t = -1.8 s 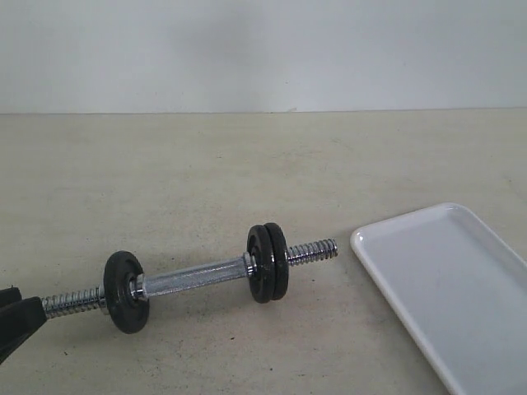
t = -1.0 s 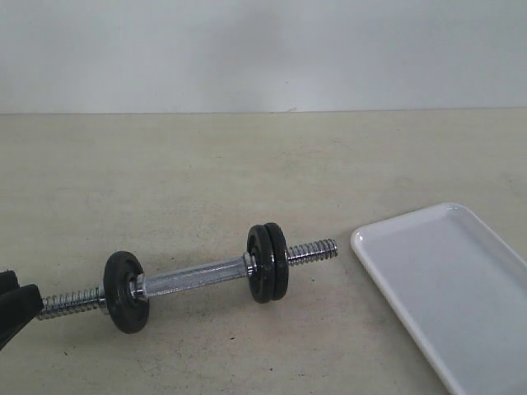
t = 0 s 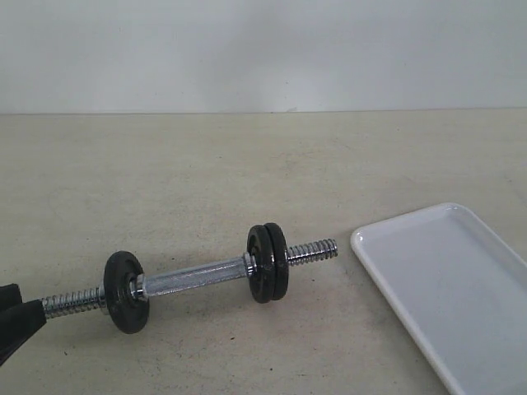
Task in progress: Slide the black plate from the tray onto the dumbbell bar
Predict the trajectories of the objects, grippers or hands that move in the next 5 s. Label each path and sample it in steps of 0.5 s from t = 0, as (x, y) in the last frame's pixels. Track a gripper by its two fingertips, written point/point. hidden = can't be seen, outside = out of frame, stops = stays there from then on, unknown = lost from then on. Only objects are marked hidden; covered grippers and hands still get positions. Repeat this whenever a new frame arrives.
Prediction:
robot's left gripper: (16, 298)/(38, 316) (13, 286)/(36, 304) outside outside outside outside outside outside stops

